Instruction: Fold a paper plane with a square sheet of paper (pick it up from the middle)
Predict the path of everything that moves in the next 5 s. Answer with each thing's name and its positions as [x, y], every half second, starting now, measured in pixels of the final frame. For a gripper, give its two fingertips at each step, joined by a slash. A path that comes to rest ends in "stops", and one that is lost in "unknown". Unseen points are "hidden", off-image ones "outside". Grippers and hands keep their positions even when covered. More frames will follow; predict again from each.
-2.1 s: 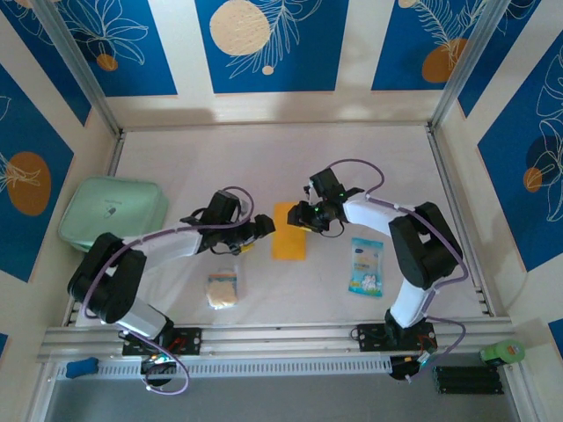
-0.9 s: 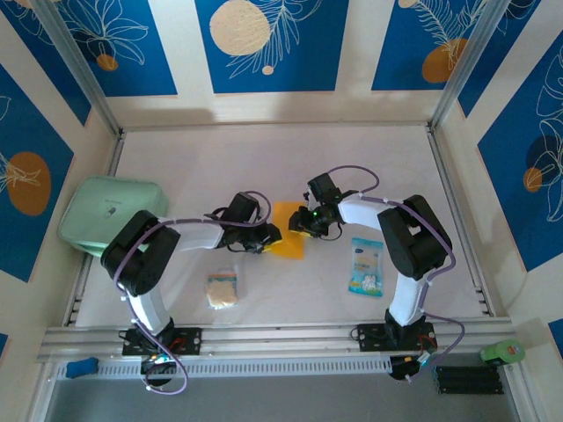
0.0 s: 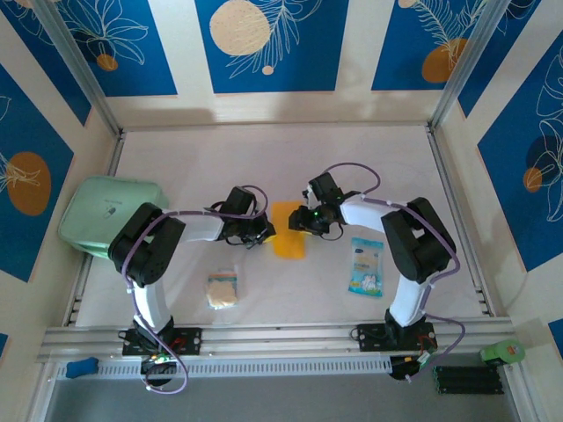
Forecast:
orange sheet of paper: [288, 229] [282, 226] [279, 228] [279, 228] [277, 228] [273, 232] [275, 234] stops
robot's left gripper: [274, 235]/[275, 235] [271, 228]/[272, 228] [268, 231]/[268, 231] [268, 231]/[268, 230] [267, 230]/[267, 230] [252, 226]/[258, 221] [267, 223]/[272, 220] [269, 228]/[273, 227] stops
robot's right gripper: [292, 227]/[302, 229] [280, 230]/[297, 222] [269, 252]/[281, 234] [269, 252]/[276, 239] [273, 248]/[276, 242] [275, 253]/[275, 253] [277, 255]/[277, 255] [281, 247]/[281, 247] [282, 243]/[282, 243] stops

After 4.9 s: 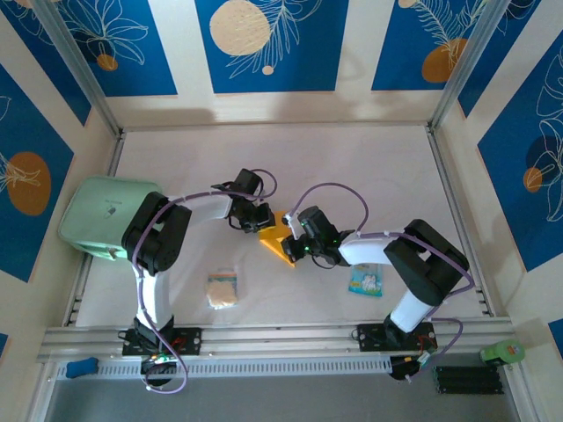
robot's left gripper: [270, 229]/[274, 227] [270, 229]/[274, 227] [270, 229]/[274, 227] [270, 228]/[274, 227] [267, 225]/[272, 222] [277, 241]/[279, 239] stops

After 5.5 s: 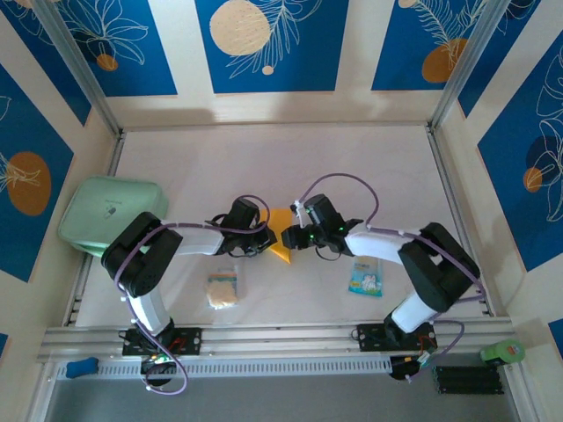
robot's right gripper: [285, 238]/[293, 235] [287, 247]/[287, 247] [279, 252]/[279, 252] [281, 256]/[281, 256] [281, 258]/[281, 258] [282, 259]/[282, 259] [282, 259]/[282, 259] [282, 259]/[282, 259] [288, 266]/[288, 266] [291, 254]/[291, 254] [282, 255]/[282, 255]

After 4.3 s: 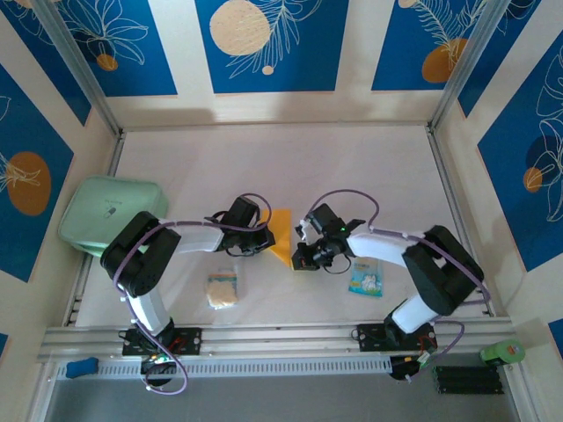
robot's left gripper: [272, 245]/[273, 244] [272, 245]/[273, 244] [272, 245]/[274, 244] [277, 244]/[279, 242] [274, 247]/[275, 247] [273, 246]/[274, 246] [259, 236]/[260, 235] [261, 225]/[262, 224] [266, 241]/[267, 241] stops
robot's right gripper: [295, 268]/[295, 268] [284, 253]/[284, 253] [282, 257]/[282, 257] [283, 257]/[283, 257] [284, 257]/[284, 257] [284, 257]/[284, 257] [285, 256]/[285, 256] [284, 256]/[284, 256] [284, 256]/[284, 256] [284, 256]/[284, 256] [278, 247]/[278, 247]

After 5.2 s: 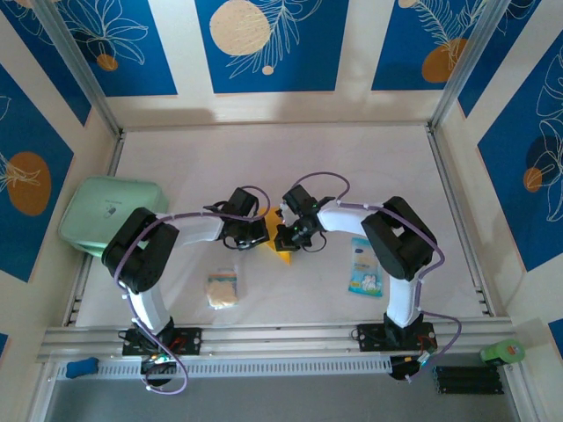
robot's left gripper: [265, 241]/[266, 241] [265, 240]/[266, 240] [266, 240]/[266, 240] [266, 240]/[266, 240] [256, 232]/[264, 227] [251, 241]/[260, 235] [259, 237]/[264, 233] [261, 232]/[266, 229] [262, 234]/[266, 231] [263, 232]/[264, 232] [259, 226]/[259, 226]
robot's right gripper: [279, 250]/[279, 250] [286, 260]/[286, 260] [292, 249]/[292, 249] [287, 240]/[287, 240] [285, 239]/[285, 239] [284, 239]/[284, 239] [284, 239]/[284, 239] [284, 239]/[284, 239] [284, 239]/[284, 239] [282, 238]/[286, 239] [286, 230]/[297, 227]

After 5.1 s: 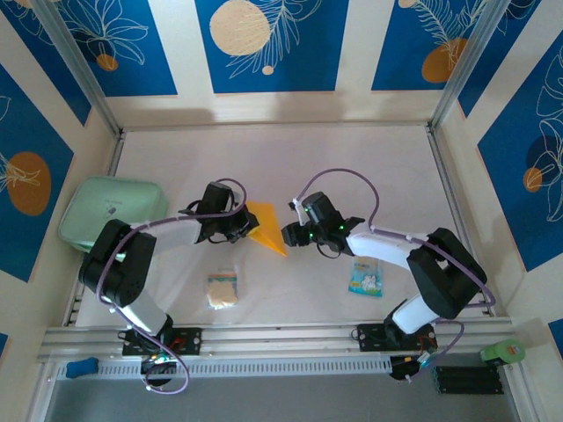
robot's left gripper: [258, 226]/[259, 226] [257, 230]/[257, 230] [257, 231]/[258, 230] [249, 225]/[253, 220] [245, 237]/[249, 233] [256, 234]/[258, 232] [256, 238]/[258, 235] [255, 238]/[258, 235] [255, 238]/[258, 235] [253, 240]/[257, 237] [256, 237]/[260, 233]
robot's right gripper: [286, 233]/[298, 228] [271, 245]/[280, 236] [269, 246]/[275, 239] [271, 242]/[273, 240] [274, 242]/[276, 240] [274, 241]/[276, 239] [273, 242]/[277, 238] [277, 246]/[281, 242] stops

